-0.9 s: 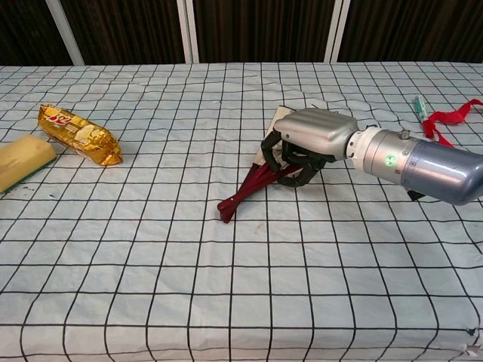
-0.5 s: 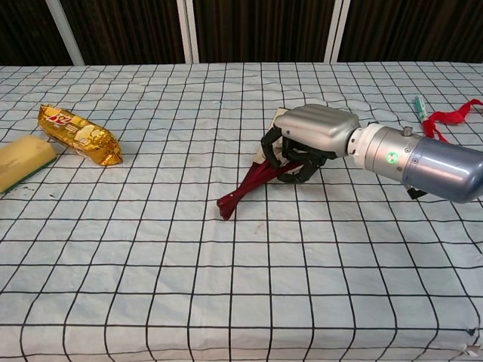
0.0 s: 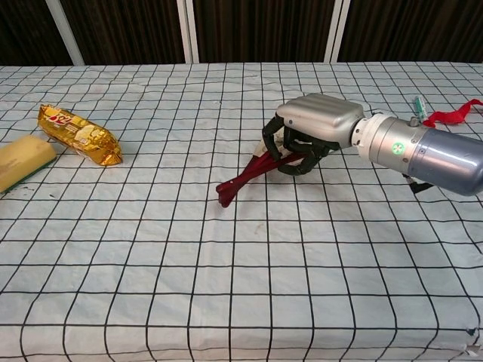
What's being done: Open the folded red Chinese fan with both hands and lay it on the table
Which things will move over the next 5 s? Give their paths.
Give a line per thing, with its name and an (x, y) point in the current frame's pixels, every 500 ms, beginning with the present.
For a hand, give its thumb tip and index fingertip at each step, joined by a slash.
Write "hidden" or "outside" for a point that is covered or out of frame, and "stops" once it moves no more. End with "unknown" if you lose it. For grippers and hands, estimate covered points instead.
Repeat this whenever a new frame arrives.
red Chinese folding fan: (273, 148) (264, 111) (246, 78) (236, 45) (238, 28) (246, 20) (243, 10) (241, 7) (239, 7) (231, 3) (240, 0)
left robot hand: outside outside outside (20, 41)/(11, 0) (87, 35)/(81, 0) (147, 50)/(146, 3) (189, 47)/(186, 3) (208, 44)/(198, 6) (216, 35)/(201, 10) (199, 23)/(185, 7) (166, 6)/(150, 1)
right robot hand: (278, 169)/(277, 158) (263, 111)/(261, 101) (249, 55)/(245, 43) outside outside outside outside outside outside outside outside

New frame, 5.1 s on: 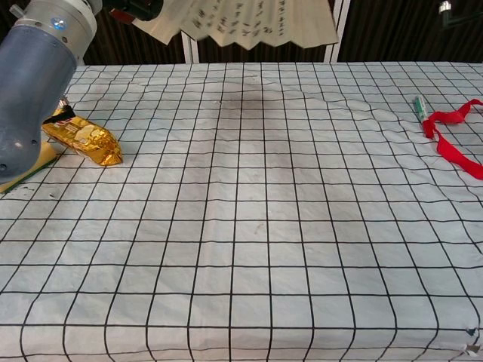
red Chinese folding fan: (243, 0) (281, 22) (297, 35) (313, 33) (329, 43) (332, 52) (340, 77) (348, 144) (321, 179) stops
left robot hand: (159, 2)/(142, 0) (141, 0)/(124, 0) (151, 6)/(134, 0) (171, 2)/(153, 0) (183, 12)/(165, 2) (176, 27)/(159, 11) (157, 51)/(152, 21) (122, 94)/(121, 47) (84, 95)/(79, 34) (48, 97)/(33, 32) outside
right robot hand: outside outside outside outside (423, 1)/(434, 0) (423, 13)/(435, 2) (429, 48)/(436, 21) (448, 117)/(416, 49) (461, 163)/(433, 68) (481, 172)/(463, 78) outside

